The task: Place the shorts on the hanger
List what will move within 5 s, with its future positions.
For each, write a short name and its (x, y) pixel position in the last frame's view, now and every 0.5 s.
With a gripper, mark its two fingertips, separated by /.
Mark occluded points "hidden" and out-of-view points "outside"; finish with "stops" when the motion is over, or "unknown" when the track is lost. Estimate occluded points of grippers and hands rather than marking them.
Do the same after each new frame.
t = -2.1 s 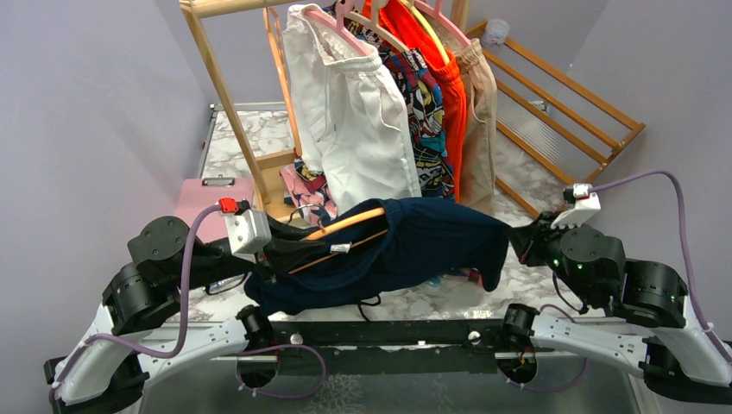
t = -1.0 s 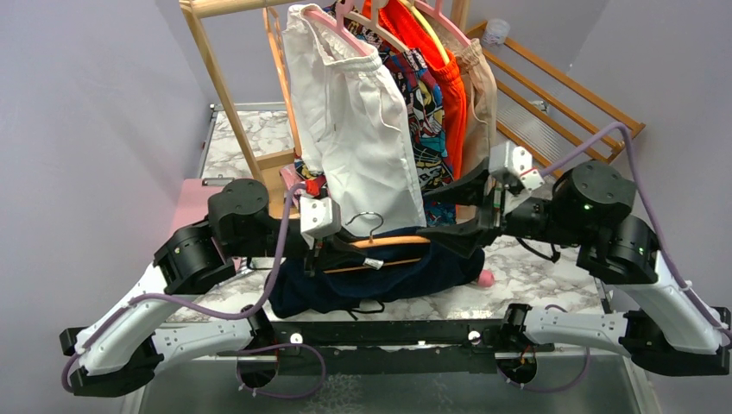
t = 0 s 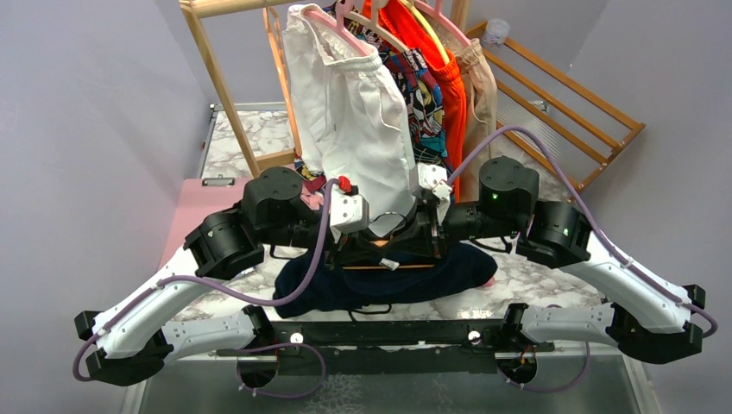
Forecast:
navy shorts: (383, 276) (382, 275) (381, 273) (391, 272) (402, 269) (408, 264) stops
orange hanger with metal hook: (385, 248) (385, 248) (383, 247) (401, 245) (421, 242) (438, 239) (446, 240) (446, 241) (441, 243) (437, 244) (452, 243)
robot's left gripper: (386, 247)/(386, 250) (383, 248)/(383, 250) (379, 246)/(379, 249) (380, 232)/(381, 253) (322, 207)/(333, 242) (320, 215)/(331, 240) (312, 224)/(320, 244) (318, 235)/(321, 240) (312, 240)/(312, 240) (305, 242)/(305, 242) (293, 233)/(299, 242)
robot's right gripper: (382, 243)/(382, 241) (382, 247)/(382, 237) (382, 249)/(383, 229) (386, 243)/(386, 239) (414, 237)/(414, 234) (431, 234)/(431, 231) stops

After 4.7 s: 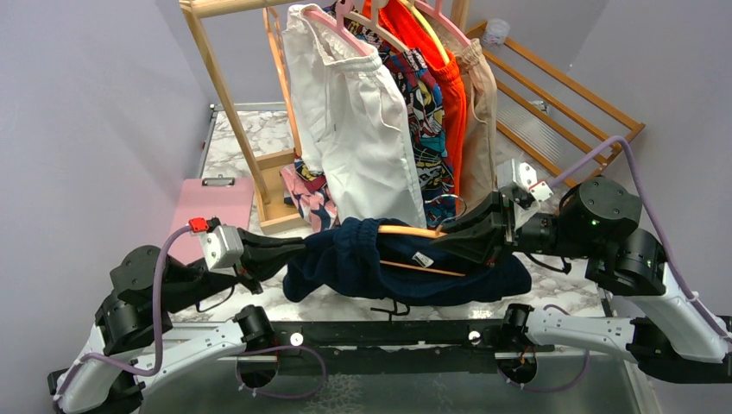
navy shorts: (404, 263) (409, 257) (406, 260) (401, 254) (397, 252) (404, 258) (399, 265) (393, 270) (390, 271) (382, 267) (372, 262)
orange hanger with metal hook: (436, 244) (460, 242) (456, 242) (466, 241) (475, 240) (459, 238) (423, 236) (403, 237) (392, 237) (376, 231) (356, 226)
robot's left gripper: (303, 241)/(303, 241) (277, 223)/(291, 245) (293, 228)/(309, 256) (297, 238)/(297, 238) (275, 235)/(275, 235) (238, 206)/(268, 238) (351, 188)/(364, 234) (370, 198)/(376, 238) (381, 217)/(383, 242) (381, 234)/(381, 237) (346, 224)/(347, 227)
robot's right gripper: (432, 236)/(432, 233) (448, 237)/(448, 234) (446, 237)/(446, 233) (451, 237)/(451, 234) (468, 234)/(468, 230) (458, 231)/(458, 227) (408, 231)/(408, 228) (397, 236)/(398, 233) (390, 238)/(390, 235) (389, 252)/(390, 223) (432, 234)/(442, 193)

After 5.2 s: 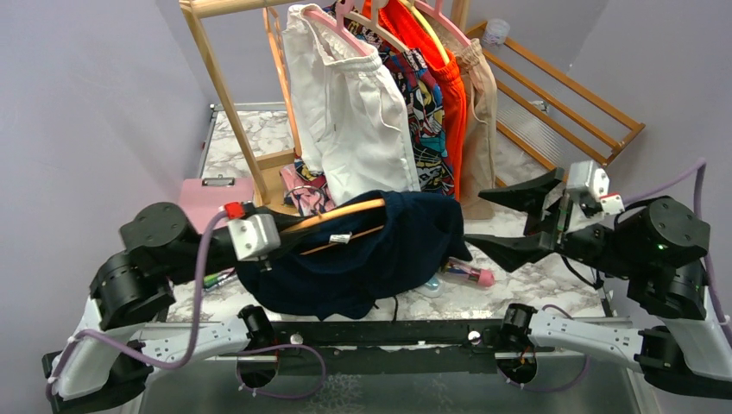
navy shorts: (356, 256) (357, 245) (361, 248) (369, 274) (366, 275) (364, 274) (361, 273) (358, 272) (358, 269) (369, 273) (379, 274)
orange hanger with metal hook: (324, 224) (315, 215) (326, 218) (365, 242) (361, 245) (359, 243) (356, 242) (352, 239) (350, 237) (365, 238) (381, 237)
robot's left gripper: (320, 220)/(321, 224) (295, 202)/(297, 206) (321, 209)/(323, 213) (358, 243)/(359, 246) (350, 243)/(350, 247) (352, 241)/(352, 244) (344, 236)/(345, 240) (338, 236)/(339, 239) (332, 234)/(333, 238) (355, 236)/(355, 239) (368, 234)/(368, 238)
robot's right gripper: (463, 231)/(476, 191) (455, 230)/(471, 196) (479, 209)/(495, 167) (417, 240)/(421, 198) (423, 245)/(426, 213) (411, 242)/(413, 211) (406, 234)/(408, 222) (421, 232)/(423, 221) (437, 234)/(441, 197) (392, 235)/(393, 201) (379, 237)/(378, 215)

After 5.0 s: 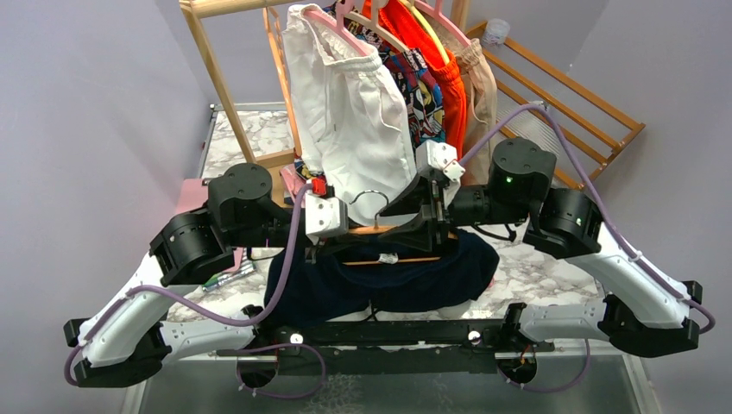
navy shorts: (379, 274) (380, 272) (388, 274) stops
orange hanger with metal hook: (381, 237) (385, 234) (405, 241) (406, 240) (408, 238) (410, 238) (411, 238) (409, 239) (407, 238) (413, 236) (407, 234)
robot's left gripper: (368, 234)/(369, 238) (371, 230)/(372, 237) (351, 214)/(355, 237) (364, 216)/(367, 237) (346, 228)/(348, 239) (339, 229)/(340, 236) (315, 192)/(328, 230) (361, 212)/(363, 249) (355, 232)/(356, 244) (331, 225)/(337, 256) (341, 188)/(347, 237)
robot's right gripper: (378, 237)/(378, 215) (375, 231)/(375, 228) (392, 238)/(392, 234) (393, 237)/(393, 234) (396, 235)/(396, 232) (400, 234)/(400, 230) (405, 234)/(405, 230) (399, 236)/(398, 232) (397, 234)/(397, 230) (405, 234)/(405, 230) (397, 230)/(397, 227)

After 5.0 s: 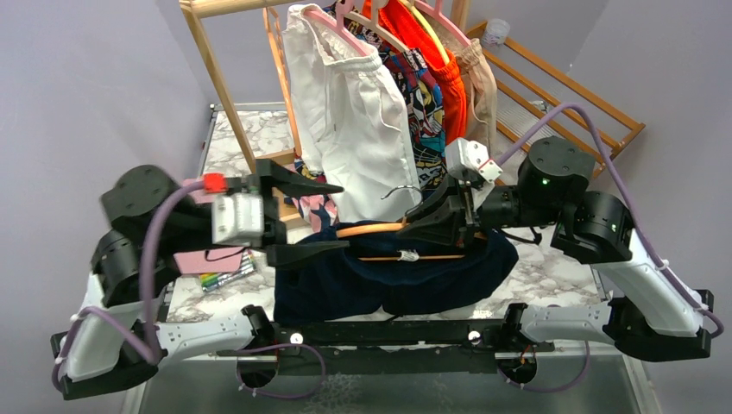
orange hanger with metal hook: (406, 233) (403, 233) (404, 234) (403, 236) (397, 236) (391, 232) (382, 235) (381, 235) (384, 233) (387, 231) (387, 223)
robot's left gripper: (346, 189)/(351, 237) (378, 214)/(380, 239) (349, 224)/(352, 237) (350, 195)/(358, 237) (382, 213)/(382, 243) (379, 224)/(379, 227) (370, 231)/(370, 234) (373, 235)/(373, 238) (372, 235)/(372, 238) (370, 227)/(370, 241) (243, 161)/(283, 206)
robot's right gripper: (397, 230)/(396, 227) (392, 230)/(391, 227) (395, 229)/(395, 226) (394, 235)/(394, 231) (386, 233)/(385, 230) (384, 233)/(384, 222) (404, 242)/(404, 209) (391, 250)/(389, 221) (383, 248)/(382, 235) (379, 241)/(379, 238) (408, 188)/(409, 185)

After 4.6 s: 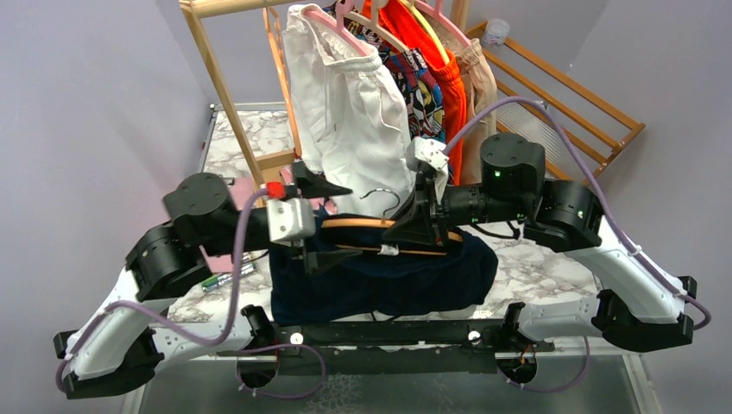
navy shorts: (381, 266) (390, 260) (399, 253) (404, 256) (402, 257) (394, 263) (386, 266) (383, 264) (383, 254) (382, 236) (382, 223)
orange hanger with metal hook: (388, 231) (387, 222) (387, 212) (389, 220) (388, 221) (382, 222) (373, 223) (369, 219) (375, 202) (382, 175) (390, 154)
peach notched hanger: (282, 74) (282, 74) (282, 74) (282, 74) (282, 74) (282, 74) (282, 74) (282, 74) (281, 72) (278, 65) (277, 59)
robot's left gripper: (353, 193)/(362, 247) (212, 162)/(257, 197) (284, 156)/(318, 204) (363, 178)/(376, 223) (369, 187)/(377, 216) (371, 211)/(372, 213) (359, 210)/(359, 212) (355, 209)/(355, 211) (295, 152)/(327, 185) (210, 168)/(246, 184) (231, 182)/(266, 195)
robot's right gripper: (383, 231)/(384, 228) (401, 179)/(402, 176) (383, 204)/(384, 201) (384, 221)/(385, 218) (382, 221)/(382, 219) (381, 225)/(381, 222) (396, 223)/(402, 201) (394, 216)/(395, 214) (398, 190)/(400, 188) (409, 158)/(411, 156) (391, 149)/(393, 147)

